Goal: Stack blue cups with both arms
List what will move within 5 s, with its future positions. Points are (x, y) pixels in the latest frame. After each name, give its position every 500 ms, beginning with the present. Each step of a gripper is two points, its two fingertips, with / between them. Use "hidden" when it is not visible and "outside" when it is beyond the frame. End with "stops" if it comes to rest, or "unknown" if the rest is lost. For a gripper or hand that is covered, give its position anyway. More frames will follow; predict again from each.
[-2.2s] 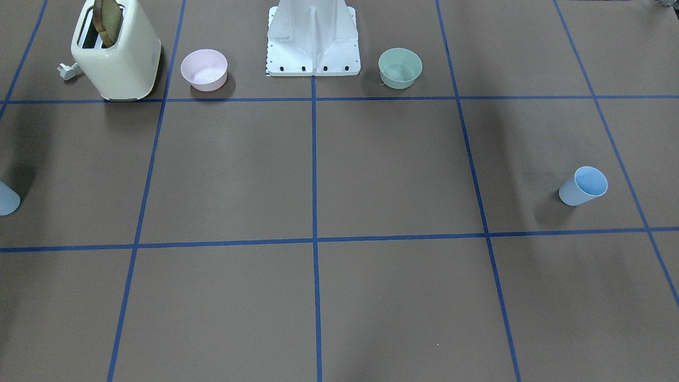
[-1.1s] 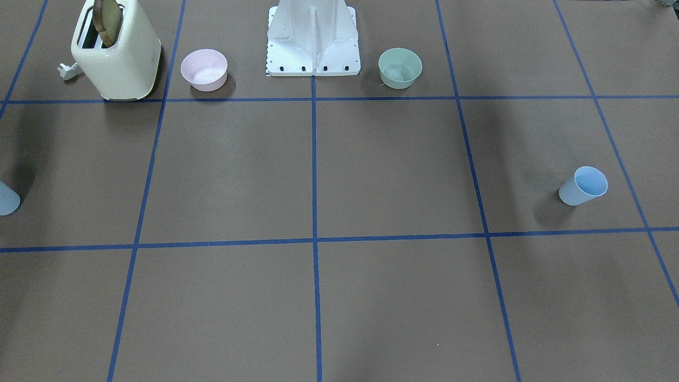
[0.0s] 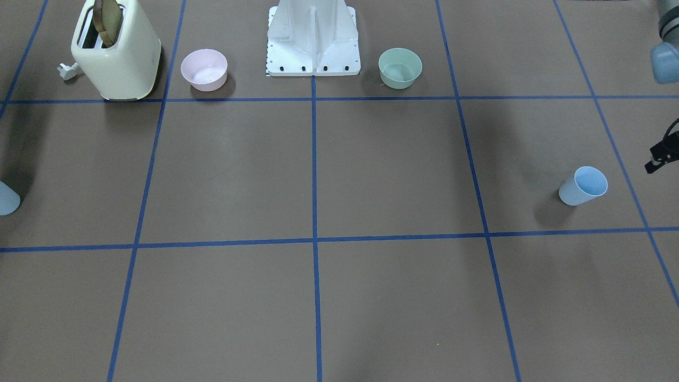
light blue cup: (582, 186) (582, 186) (582, 186) (582, 186) (582, 186) (580, 185) (558, 181) (532, 176) (487, 166) (442, 157) (417, 151)
robot's left gripper: outside/(642, 171) (656, 190)/(616, 184) (642, 195)/(603, 188) (636, 195)/(598, 188) (622, 194)/(586, 186) (601, 195)/(589, 192) (582, 193)/(580, 192) (548, 181)/(546, 181) (478, 166)/(476, 166) (438, 156)/(437, 156) (426, 153)/(425, 153)

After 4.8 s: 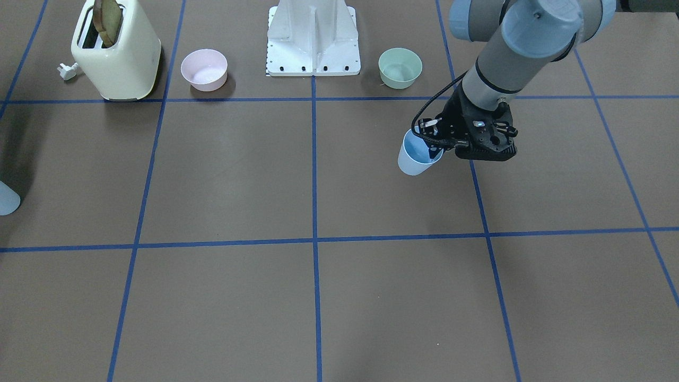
light blue cup: (420, 152) (413, 151) (407, 150) (403, 149) (379, 159) (348, 172) (329, 173) (321, 170) (317, 165) stops
light blue cup: (1, 196) (1, 196) (1, 196) (5, 196) (4, 210) (2, 227) (11, 235) (17, 238) (20, 239) (22, 239) (43, 235)
robot's left gripper: (432, 155)/(430, 154) (424, 152)/(423, 152) (423, 153)/(422, 152) (420, 153)/(419, 152) (399, 158)/(398, 158) (362, 175)/(360, 175) (344, 176)/(343, 176) (338, 171)/(336, 171) (334, 167)/(333, 167) (332, 165)/(329, 165) (347, 165)/(314, 161)
robot's right gripper: outside outside (0, 188)/outside (2, 195)/(0, 195) outside outside outside outside (2, 241)/(0, 241) (5, 241)/(3, 241) (11, 242)/(9, 241)

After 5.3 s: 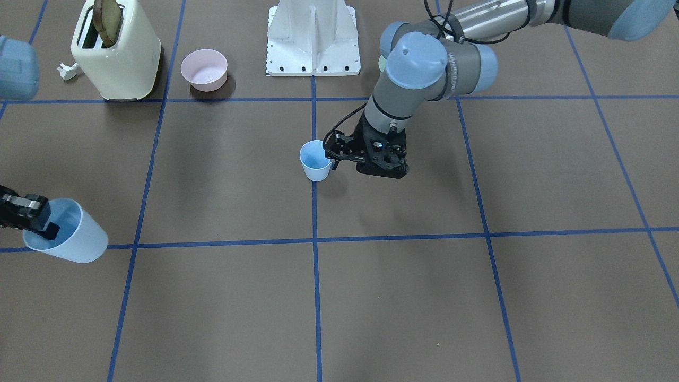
light blue cup: (66, 230) (186, 193) (275, 163) (310, 146) (319, 142) (318, 143) (316, 144) (316, 151) (315, 157) stops
robot's left gripper: (373, 172)/(336, 167) (445, 188)/(404, 181) (514, 200)/(470, 190) (535, 201)/(491, 192) (540, 201)/(496, 193) (541, 201)/(497, 193) (541, 200)/(497, 192) (541, 200)/(498, 192) (542, 200)/(498, 192) (584, 201)/(540, 190) outside/(638, 184)
robot's right gripper: (53, 234)/(52, 234) (177, 200)/(176, 200) (276, 164)/(274, 164) (306, 149)/(305, 149) (312, 146)/(311, 146) (309, 147)/(308, 147) (308, 147)/(306, 147) (309, 147)/(308, 147) (319, 151)/(298, 150) (272, 175)/(229, 177) (134, 207)/(85, 213)

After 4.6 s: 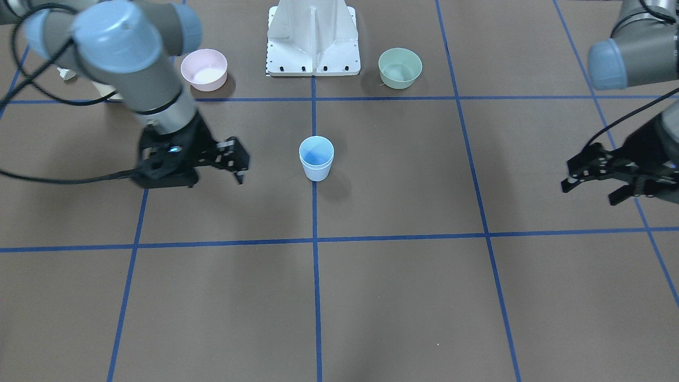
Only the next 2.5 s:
robot's left gripper: (605, 201)/(561, 189) outside/(656, 184) outside outside outside outside
robot's right gripper: (247, 183)/(202, 186) (95, 213)/(45, 220) outside outside outside outside

